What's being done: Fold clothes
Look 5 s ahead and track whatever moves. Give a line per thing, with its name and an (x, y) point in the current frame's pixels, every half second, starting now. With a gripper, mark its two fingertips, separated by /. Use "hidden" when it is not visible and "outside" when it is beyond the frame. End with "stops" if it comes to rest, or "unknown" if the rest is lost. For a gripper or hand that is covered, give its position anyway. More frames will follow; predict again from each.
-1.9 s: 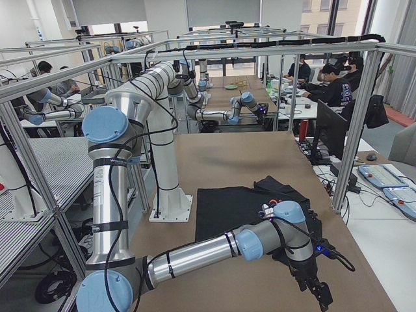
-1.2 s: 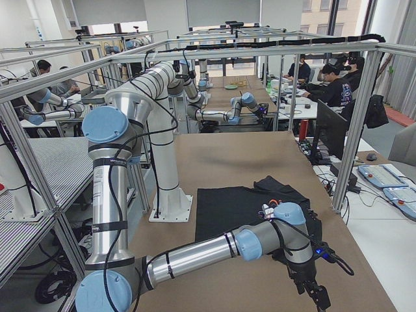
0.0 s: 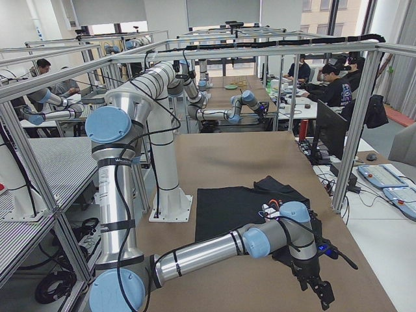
left gripper: (263, 125)/(266, 125) (266, 129)/(269, 128) (269, 133)/(272, 131) (274, 140)/(277, 139) (279, 148)/(282, 146) (283, 155)/(287, 154) (286, 159)/(289, 158) stops
right gripper: (324, 311)/(329, 307) (336, 311)/(341, 310) (345, 311)/(351, 311) (338, 302)/(344, 301) (332, 292)/(337, 290) (325, 283)/(330, 280) (314, 280)/(319, 277) (308, 278)/(313, 276) (305, 279)/(310, 277) (305, 272)/(309, 270) (307, 262)/(310, 260)

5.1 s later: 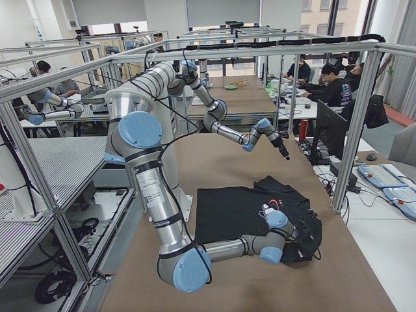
left gripper: (287, 161)/(290, 159) (287, 161)/(290, 159) (287, 161)/(290, 159) (287, 161)/(291, 159) (285, 166)/(288, 165) (282, 172)/(285, 171) (278, 176)/(281, 175) (274, 177)/(277, 175) (270, 177)/(273, 176) (267, 179)/(270, 178) (266, 180)/(268, 179)
right gripper: (307, 259)/(310, 258) (303, 244)/(306, 242) (299, 228)/(302, 227) (296, 212)/(298, 211) (302, 215)/(305, 213) (310, 220)/(313, 218) (313, 224)/(317, 222) (313, 226)/(317, 224) (313, 229)/(317, 227) (312, 231)/(317, 229) (311, 233)/(316, 231)

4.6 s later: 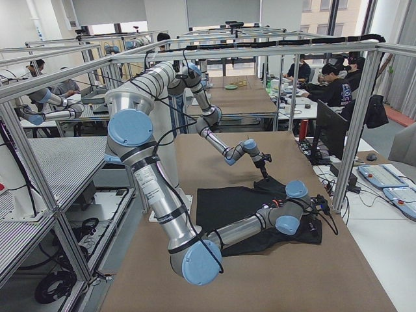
left gripper: (266, 180)/(269, 179) (266, 179)/(268, 178) (265, 179)/(267, 179) (268, 185)/(269, 184) (270, 190)/(272, 190) (271, 191)/(274, 190) (272, 192)/(275, 190) (266, 186)/(269, 185) (247, 179)/(251, 179) (231, 174)/(235, 174) (226, 174)/(230, 175)
right gripper: (312, 231)/(317, 229) (311, 234)/(315, 232) (309, 236)/(314, 234) (309, 241)/(314, 239) (308, 245)/(313, 244) (308, 244)/(313, 243) (307, 244)/(312, 243) (290, 245)/(296, 244) (262, 242)/(268, 241) (236, 241)/(242, 240) (224, 248)/(230, 246)

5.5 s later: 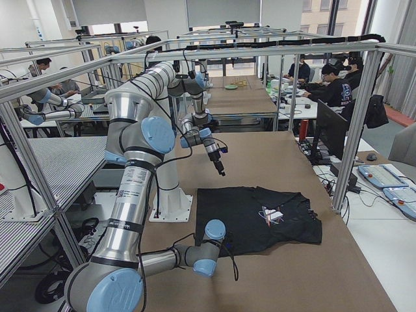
left gripper: (221, 175)/(225, 175) (221, 175)/(225, 176) (221, 175)/(225, 176) (221, 175)/(225, 176) (221, 175)/(225, 176) (220, 175)/(224, 176) (218, 175)/(222, 176) (215, 177)/(219, 177) (209, 181)/(211, 181) (203, 186)/(206, 185) (200, 189)/(202, 188)
right gripper: (212, 254)/(218, 253) (207, 255)/(213, 254) (203, 256)/(208, 255) (199, 257)/(204, 256) (199, 257)/(202, 256) (199, 253)/(201, 252) (199, 249)/(201, 248) (198, 246)/(200, 246) stops

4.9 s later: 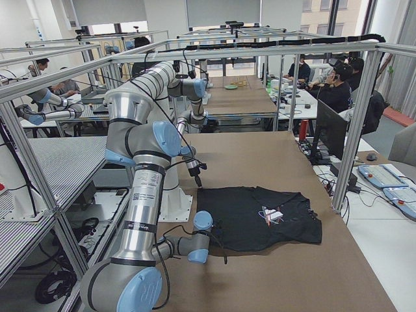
black printed T-shirt: (255, 217) (255, 217) (255, 217) (253, 215) (250, 211) (239, 211) (232, 212) (242, 214) (247, 216) (252, 217) (254, 217)
left gripper: (200, 189)/(202, 189) (200, 187)/(202, 187) (201, 185)/(203, 185) (202, 179)/(204, 178) (204, 169)/(206, 169) (201, 163)/(202, 163) (201, 159)/(203, 159) (214, 159)/(216, 159) (233, 161)/(234, 161) (251, 163)/(253, 162) (260, 164)/(262, 163)
right gripper: (200, 246)/(202, 245) (201, 244)/(203, 243) (201, 241)/(203, 241) (201, 230)/(203, 229) (199, 212)/(201, 211) (197, 200)/(199, 200) (201, 195)/(203, 195) (218, 202)/(220, 202) (234, 207)/(236, 207) (250, 212)/(252, 211) (258, 214)/(260, 213)

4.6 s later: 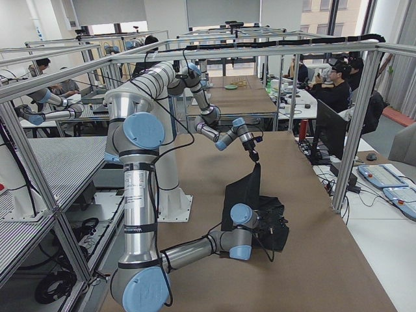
left gripper: (257, 163)/(259, 162) (261, 164)/(263, 163) (265, 165)/(267, 164) (269, 166)/(271, 166) (269, 168)/(273, 168) (268, 166)/(273, 166) stops
right gripper: (255, 213)/(257, 213) (259, 214)/(261, 213) (263, 215)/(265, 214) (267, 215)/(270, 214) (268, 212)/(273, 211) (265, 218)/(271, 216) (256, 229)/(262, 227) (244, 239)/(250, 237) (231, 249)/(237, 247) (227, 251)/(233, 250) (224, 252)/(230, 251)

